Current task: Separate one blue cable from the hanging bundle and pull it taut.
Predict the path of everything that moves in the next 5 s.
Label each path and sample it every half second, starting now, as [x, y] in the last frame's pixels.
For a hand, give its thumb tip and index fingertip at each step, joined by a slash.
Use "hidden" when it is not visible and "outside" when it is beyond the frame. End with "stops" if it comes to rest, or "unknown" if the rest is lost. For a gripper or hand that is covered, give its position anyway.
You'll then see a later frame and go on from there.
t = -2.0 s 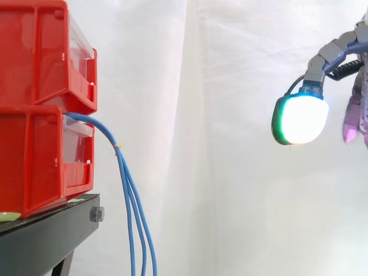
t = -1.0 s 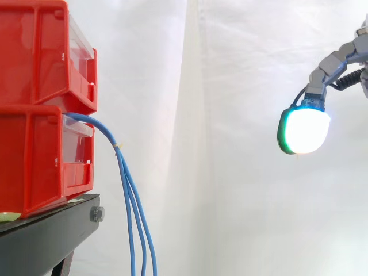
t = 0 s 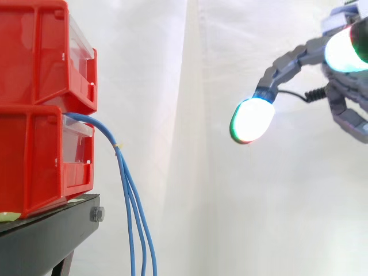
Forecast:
blue cable: [124, 181] [124, 181] [124, 181] [124, 181] [125, 181] [125, 181] [130, 180] [138, 179] [138, 179] [135, 179] [132, 180]
blue cable: [127, 183] [127, 183] [127, 183] [127, 183] [128, 182] [130, 182] [135, 180] [142, 178] [141, 178] [138, 178] [134, 179]
blue cable: [131, 180] [131, 180] [131, 180] [131, 180] [131, 180] [132, 180] [137, 179] [145, 177] [144, 176] [141, 176] [137, 178]
five-fingered robot hand: [332, 54]/[243, 137] [260, 82]/[205, 170] [190, 134]/[141, 228] [140, 175]/[89, 272] [135, 190]/[87, 275] [146, 206]/[99, 275] [168, 187]/[112, 275] [187, 153]/[125, 275] [184, 151]/[127, 274] [180, 137]/[127, 263] [168, 99]/[114, 230]

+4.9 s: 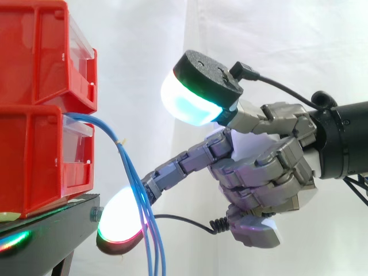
blue cable: [132, 180] [131, 180] [136, 177] [143, 174] [159, 167] [178, 158] [193, 150] stops
blue cable: [135, 179] [133, 179] [138, 176] [144, 172] [156, 168] [175, 160] [189, 151] [190, 150] stops
blue cable: [137, 178] [136, 178] [141, 174] [147, 171] [162, 164] [181, 155] [196, 141] [197, 141] stops
five-fingered robot hand: [168, 99]/[114, 231] [168, 97]/[115, 228] [168, 83]/[114, 214] [168, 68]/[115, 198] [176, 50]/[124, 177] [178, 43]/[140, 166] [160, 71]/[147, 150] [167, 87]/[149, 150] [174, 103]/[152, 150] [180, 116]/[154, 150] [180, 115]/[154, 149]

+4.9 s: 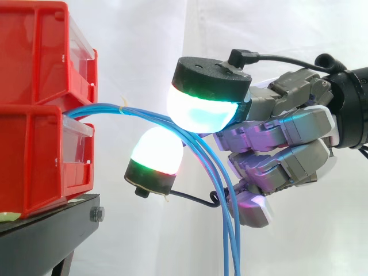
blue cable: [194, 150] [195, 149] [195, 149] [195, 149] [195, 149] [195, 149] [197, 152] [223, 128] [226, 124] [230, 121] [233, 120]
blue cable: [192, 148] [192, 148] [193, 148] [193, 148] [190, 147] [187, 144] [191, 150] [217, 125] [221, 122] [225, 119] [227, 117]
blue cable: [199, 140] [199, 138] [200, 137] [200, 138] [197, 141] [193, 144] [195, 148] [222, 125] [226, 121] [230, 117] [230, 115]
five-fingered robot hand: [181, 116]/[154, 150] [180, 114]/[154, 148] [171, 101]/[154, 147] [166, 97]/[154, 149] [168, 108]/[155, 150] [168, 119]/[155, 151] [172, 127]/[159, 156] [204, 113]/[190, 138] [212, 112]/[193, 134] [217, 109]/[196, 130] [210, 95]/[198, 129]

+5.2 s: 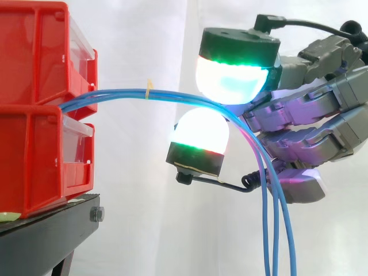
blue cable: [234, 119] [234, 119] [234, 119] [235, 118] [235, 118] [235, 118] [234, 120] [230, 121] [233, 121] [236, 124] [239, 126]
five-fingered robot hand: [208, 89]/[199, 128] [204, 88]/[200, 128] [201, 86]/[200, 128] [202, 82]/[201, 128] [208, 73]/[201, 128] [213, 64]/[201, 128] [209, 98]/[202, 131] [217, 104]/[202, 132] [199, 65]/[202, 131] [214, 82]/[204, 133] [230, 98]/[205, 135]

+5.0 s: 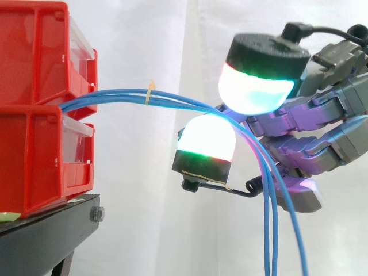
five-fingered robot hand: [230, 98]/[205, 135] [201, 94]/[206, 135] [207, 104]/[205, 136] [209, 77]/[204, 130] [210, 93]/[205, 133] [211, 99]/[205, 135] [207, 77]/[204, 131] [198, 91]/[204, 131] [209, 91]/[204, 131] [211, 88]/[204, 132] [207, 99]/[205, 134]

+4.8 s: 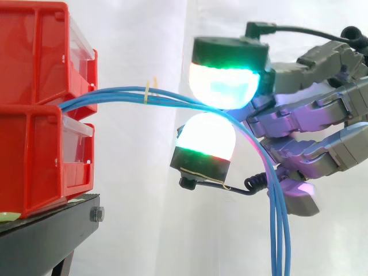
blue cable: [235, 122] [235, 125] [240, 121] [243, 121] [244, 122] [244, 127] [122, 178] [134, 174] [131, 177] [121, 180] [110, 181]
blue cable: [230, 118] [230, 120] [234, 118] [237, 120] [237, 120] [233, 121] [231, 117] stops
blue cable: [232, 117] [232, 118] [237, 118] [240, 120] [239, 120] [236, 120] [233, 116] stops
five-fingered robot hand: [202, 95]/[205, 133] [213, 105]/[205, 135] [204, 101]/[209, 133] [200, 102]/[213, 135] [203, 103]/[214, 136] [214, 108]/[214, 138] [232, 105]/[212, 135] [210, 95]/[212, 135] [207, 100]/[212, 136] [212, 102]/[212, 136] [221, 95]/[213, 136]

